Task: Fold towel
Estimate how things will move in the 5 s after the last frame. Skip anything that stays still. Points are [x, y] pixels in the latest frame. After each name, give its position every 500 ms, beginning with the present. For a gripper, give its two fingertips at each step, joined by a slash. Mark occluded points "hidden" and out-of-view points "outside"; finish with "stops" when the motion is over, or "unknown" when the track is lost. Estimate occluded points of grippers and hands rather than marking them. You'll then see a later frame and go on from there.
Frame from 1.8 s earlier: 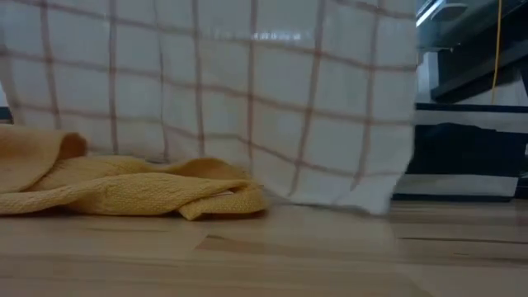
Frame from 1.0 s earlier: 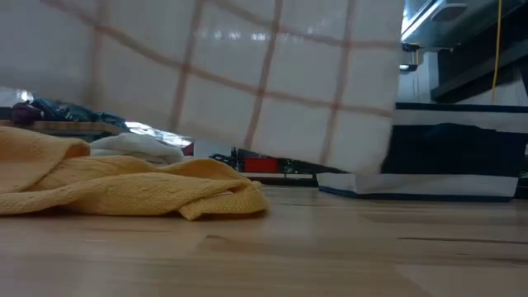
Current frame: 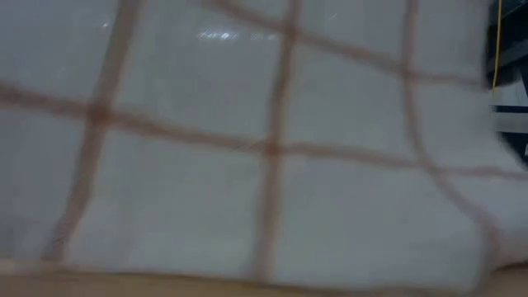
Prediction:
white checkered towel: [252, 140] [225, 137] [198, 134] [188, 129] [201, 110] [201, 89] [189, 88] [177, 87] [195, 88] [220, 90] [242, 91]

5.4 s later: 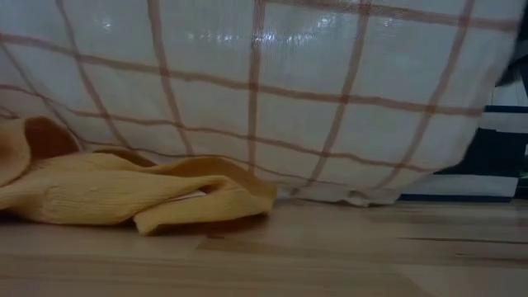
white checkered towel: [256, 91] [261, 93] [264, 95] [272, 103] [261, 112] [226, 116] [206, 121] [203, 127] [207, 132] [212, 138] [216, 145]
yellow towel: [120, 183] [120, 185] [120, 186] [120, 187] [120, 189] [120, 194] stops
right gripper: outside outside outside outside outside outside outside [323, 50]/[331, 49] [336, 54]/[345, 53] [354, 60]/[362, 59] [372, 81]/[381, 80]

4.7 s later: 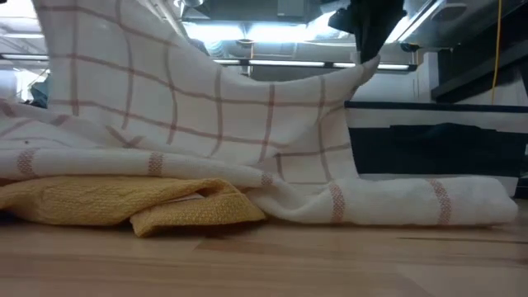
white checkered towel: [214, 140] [217, 148] [219, 157] [223, 157] [227, 153] [235, 169] [235, 165] [233, 168] stops
yellow towel: [120, 196] [120, 196] [120, 196] [120, 196] [120, 196] [120, 196] [120, 196] [120, 196] [120, 196] [137, 197] [167, 199]
right gripper: [361, 63]/[369, 61] [380, 93]/[389, 93] [400, 124]/[410, 125] [432, 129]/[444, 131] [472, 133]/[483, 136] [483, 180]/[496, 183] [458, 126]/[469, 130] [433, 144]/[453, 146] [408, 163]/[437, 163] [421, 176]/[451, 177] [459, 185]/[484, 188]

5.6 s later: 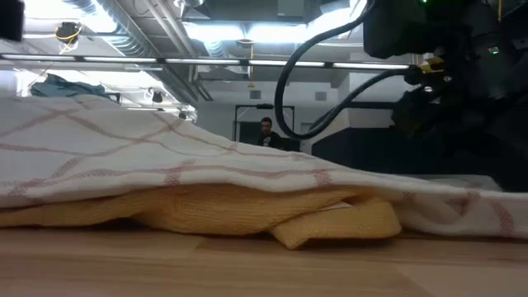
white checkered towel: [231, 167] [265, 177] [287, 184] [294, 185] [301, 186] [313, 193] [331, 210] [338, 216] stops
yellow towel: [202, 202] [161, 192] [135, 185] [132, 184] [130, 184] [120, 179] [99, 168] [90, 163] stops
left gripper: outside outside [76, 172]/[97, 159] [103, 172]/[124, 162] [129, 172]/[151, 165] [145, 173]/[165, 169] [148, 177]/[160, 175] [187, 122]/[197, 117] [231, 95]/[242, 87] [262, 111]/[273, 102] [211, 167]/[283, 155]
right gripper: [505, 196]/[524, 202] outside outside outside outside [519, 160]/[526, 154] [507, 159]/[526, 157] [470, 124]/[522, 121] [469, 119]/[521, 114] [500, 148]/[526, 144] [518, 189]/[526, 190]

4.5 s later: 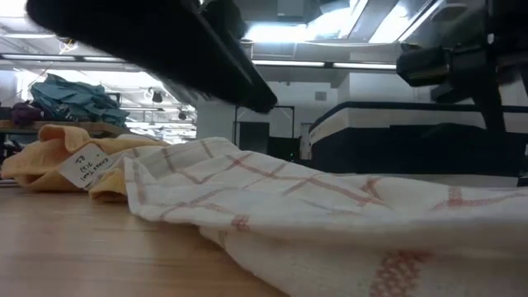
white checkered towel: [338, 216] [338, 216] [339, 219] [340, 222] [326, 219] [313, 216] [311, 209] [324, 195] [338, 181] [272, 128] [243, 120]
yellow towel: [89, 163] [89, 163] [89, 163] [86, 163] [82, 163] [78, 163] [76, 163] hidden hidden [62, 172] [62, 172]
left gripper: [262, 111]/[273, 102] [211, 167]/[283, 155] [173, 220]/[282, 186] [264, 200]/[303, 182] [225, 162]/[257, 144] [185, 124]/[211, 105] [162, 130]/[184, 104] [163, 203]/[186, 157] [165, 276]/[188, 210] outside outside
right gripper: [500, 148]/[526, 144] [518, 189]/[526, 190] [514, 202]/[526, 206] [491, 202]/[526, 206] [493, 200]/[526, 204] [494, 199]/[526, 203] [495, 198]/[526, 202] outside outside outside outside

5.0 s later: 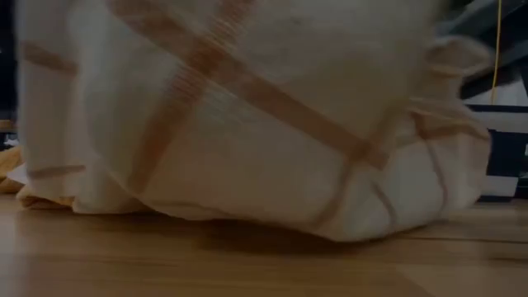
white checkered towel: [243, 120] [227, 140] [210, 169] [210, 181] [208, 176] [203, 169] [189, 158] [186, 165] [189, 169] [195, 172] [196, 173]
left gripper: outside [134, 87]/[147, 79] [124, 158]/[136, 153] [66, 186]/[76, 180] [91, 167]/[102, 162] [106, 148]/[118, 143] [88, 131]/[100, 125] [95, 145]/[106, 140] [90, 153]/[102, 148] [81, 162]/[93, 156] [87, 163]/[97, 158]
right gripper: outside [314, 81]/[321, 83] [290, 91]/[296, 95] [295, 94]/[301, 99] [315, 144]/[337, 145] [322, 184]/[354, 182] [291, 179]/[307, 184] [291, 177]/[311, 181] [285, 176]/[304, 179] [274, 167]/[290, 171] [252, 150]/[262, 153]

